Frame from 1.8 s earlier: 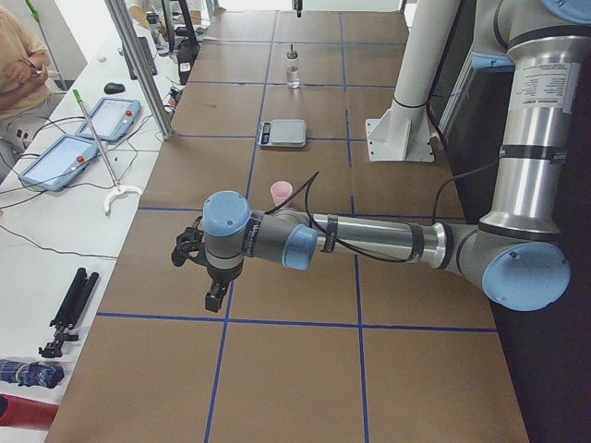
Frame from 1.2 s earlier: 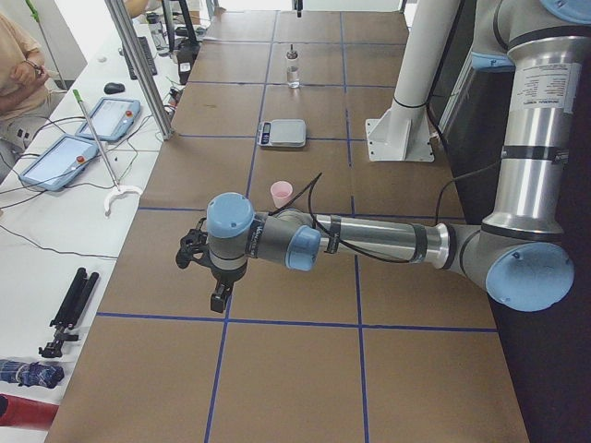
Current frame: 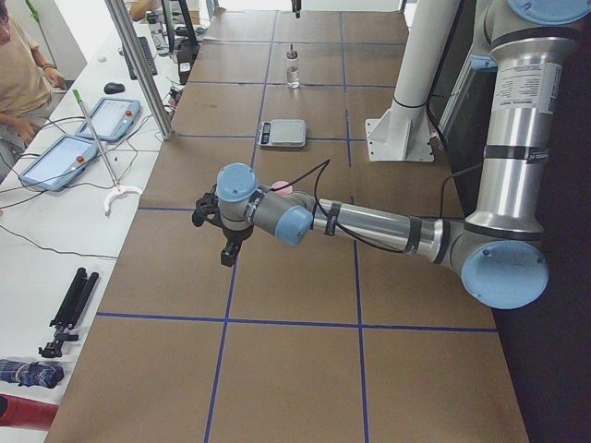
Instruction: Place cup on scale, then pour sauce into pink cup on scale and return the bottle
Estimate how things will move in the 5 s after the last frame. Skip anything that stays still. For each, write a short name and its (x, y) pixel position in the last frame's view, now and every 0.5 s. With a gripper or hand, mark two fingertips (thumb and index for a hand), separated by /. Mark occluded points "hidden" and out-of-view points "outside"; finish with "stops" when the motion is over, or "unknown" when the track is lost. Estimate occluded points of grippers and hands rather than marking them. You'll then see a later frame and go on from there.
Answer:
pink cup: (282, 195) (282, 195) (282, 195) (282, 195) (282, 195) (281, 194) (279, 185) (279, 168) (282, 140) (285, 112) (285, 118)
human hand on the left: (36, 128)/(32, 138) (36, 130)/(32, 140) (35, 132)/(31, 141) (35, 134)/(30, 142) (35, 134)/(30, 142) (36, 133)/(31, 141) (42, 124)/(40, 133) (45, 113)/(45, 121) (45, 98)/(48, 105) (44, 84)/(51, 90) (45, 83)/(52, 88)
human hand on the right: (58, 80)/(64, 89) (61, 82)/(65, 90) (63, 83)/(66, 91) (65, 84)/(66, 91) (65, 84)/(66, 91) (66, 82)/(68, 89) (76, 62)/(82, 62) (77, 55)/(83, 54) (64, 66)/(68, 69) (51, 76)/(52, 85) (52, 76)/(52, 83)
robot's left gripper: (232, 261)/(245, 235) (256, 206)/(263, 184) (273, 199)/(278, 180) (280, 204)/(283, 190) (282, 202)/(284, 190) (283, 201)/(284, 196) (282, 197)/(282, 196) (276, 167)/(276, 167) (288, 134)/(288, 134) (287, 117)/(287, 117) (286, 121)/(286, 121)

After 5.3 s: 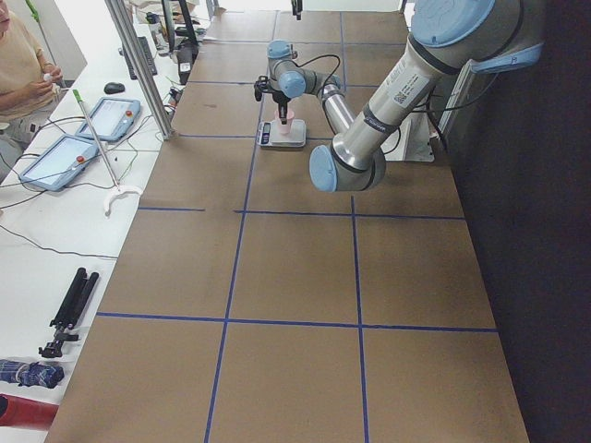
robot's left gripper: (286, 124)/(286, 123) (286, 125)/(286, 122) (287, 124)/(287, 115) (284, 125)/(285, 111) (274, 131)/(276, 118) stops
robot's right gripper: (302, 22)/(298, 18) (302, 22)/(298, 18) (301, 22)/(297, 18) (298, 26)/(295, 22) (292, 31)/(290, 28) (294, 30)/(292, 27) (301, 44)/(300, 37) (304, 54)/(305, 46) (304, 64)/(305, 55) (300, 71)/(302, 62) (301, 74)/(302, 63)

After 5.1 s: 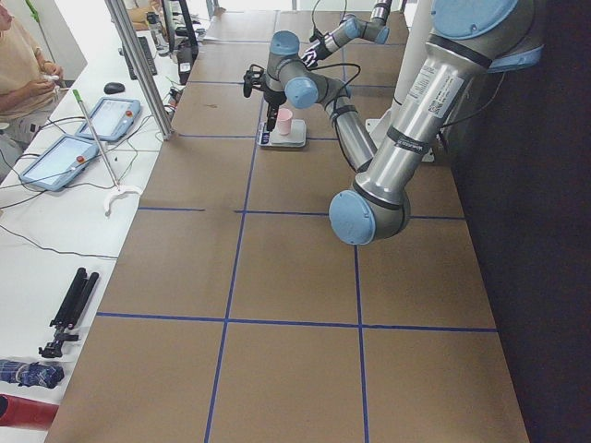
robot's left gripper: (270, 131)/(272, 116) (269, 131)/(272, 116) (269, 131)/(271, 117) (269, 131)/(271, 117) (269, 131)/(271, 117) (269, 132)/(271, 117) (269, 131)/(271, 117) (269, 130)/(271, 116) (268, 130)/(270, 116) (264, 136)/(268, 122) (264, 141)/(268, 127)
robot's right gripper: (301, 74)/(302, 63) (301, 74)/(302, 63) (298, 77)/(299, 67) (297, 77)/(298, 67) (296, 77)/(297, 67) (293, 77)/(294, 66) (291, 78)/(293, 68) (290, 77)/(291, 70) (284, 77)/(285, 69) stops

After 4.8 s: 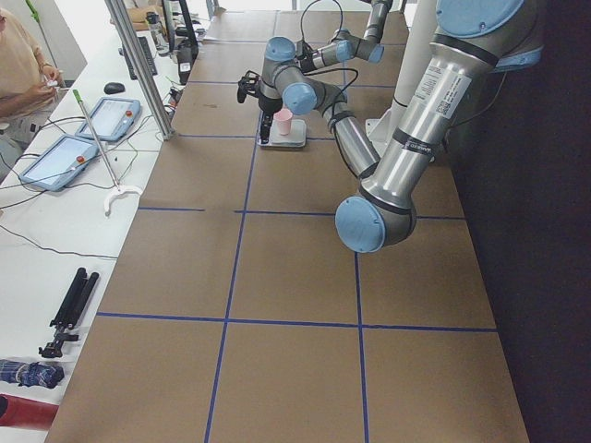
human hand on the left: (49, 87)/(55, 92) (48, 86)/(55, 92) (49, 87)/(55, 92) (49, 88)/(55, 92) outside outside outside outside outside (37, 86)/(43, 92) (39, 81)/(45, 87)
robot's right gripper: (280, 79)/(281, 68) (286, 84)/(286, 70) (291, 87)/(290, 72) (291, 89)/(289, 74) (291, 89)/(288, 75) (288, 91)/(285, 77) (287, 90)/(283, 76) (286, 89)/(283, 76) stops

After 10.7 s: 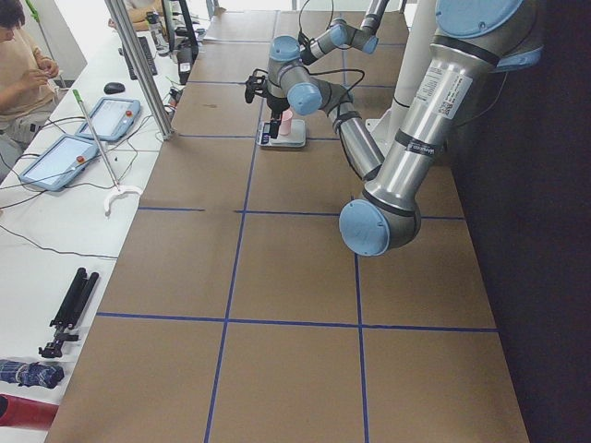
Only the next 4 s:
robot's left gripper: (274, 138)/(278, 118) (274, 136)/(279, 116) (275, 135)/(280, 115) (276, 134)/(281, 113) (277, 134)/(281, 113) (277, 133)/(281, 113) (276, 134)/(281, 114) (274, 138)/(279, 119) (257, 153)/(267, 134)
robot's right gripper: (285, 77)/(287, 69) (282, 77)/(284, 69) (282, 79)/(285, 71) (282, 81)/(284, 73) (283, 81)/(286, 71) (288, 81)/(290, 70) (298, 78)/(299, 67) (307, 76)/(307, 65) (307, 70)/(305, 59)

